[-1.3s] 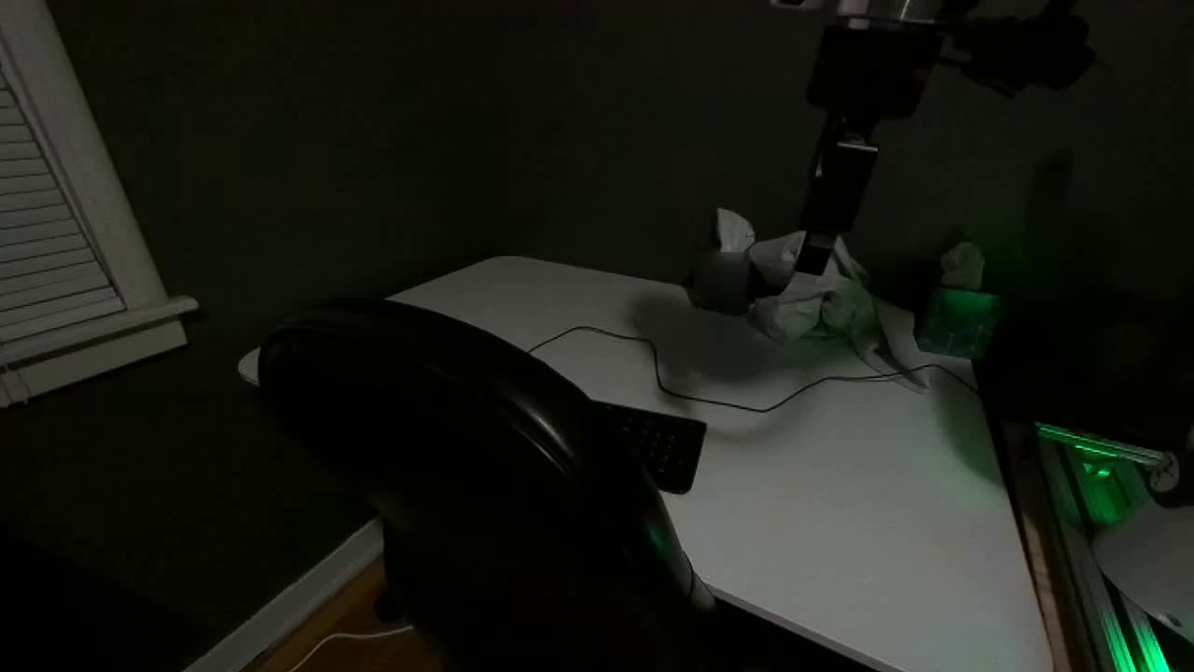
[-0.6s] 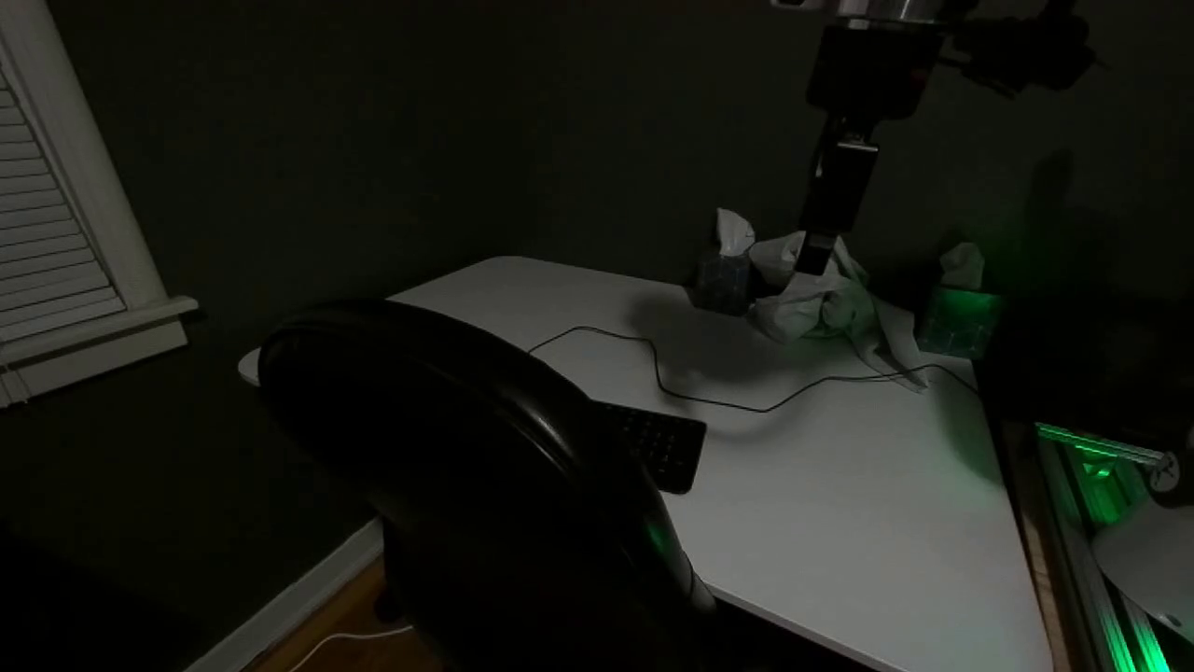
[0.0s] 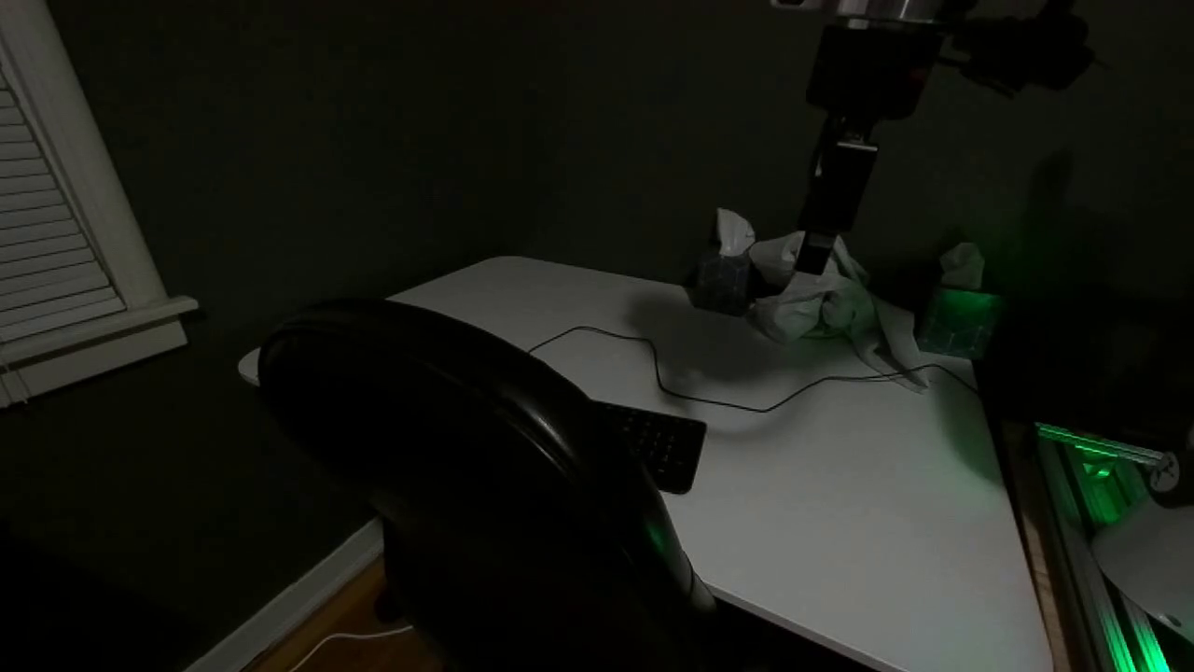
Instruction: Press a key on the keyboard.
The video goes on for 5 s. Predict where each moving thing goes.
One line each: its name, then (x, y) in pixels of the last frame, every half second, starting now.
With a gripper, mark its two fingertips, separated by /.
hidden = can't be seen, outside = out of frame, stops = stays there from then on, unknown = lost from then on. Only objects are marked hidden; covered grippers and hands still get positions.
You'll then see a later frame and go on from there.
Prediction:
gripper: (808, 231)/(808, 270) (756, 260)/(747, 294) (713, 326)/(708, 342) (687, 369)/(687, 369) (670, 398)/(670, 398) (665, 409)/(665, 410) (660, 417)/(660, 417) stops

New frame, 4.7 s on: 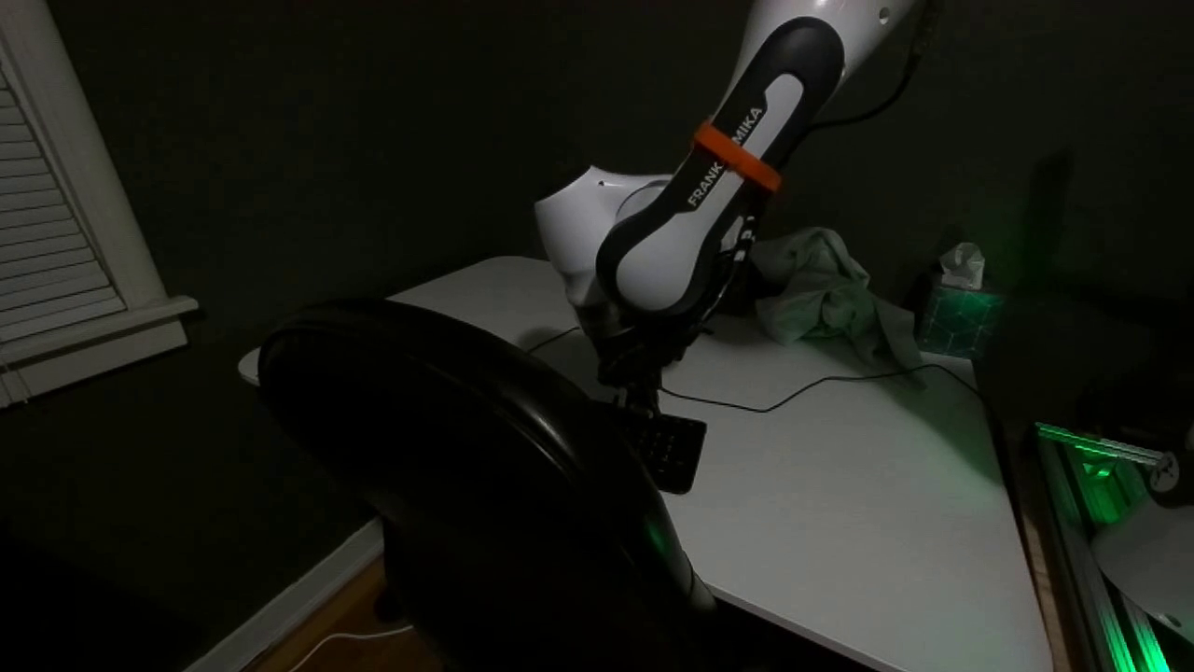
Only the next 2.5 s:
gripper: (657, 423)/(656, 423) (654, 420)/(653, 420) (658, 385)/(658, 386) (649, 340)/(633, 361) (671, 288)/(640, 314) unknown

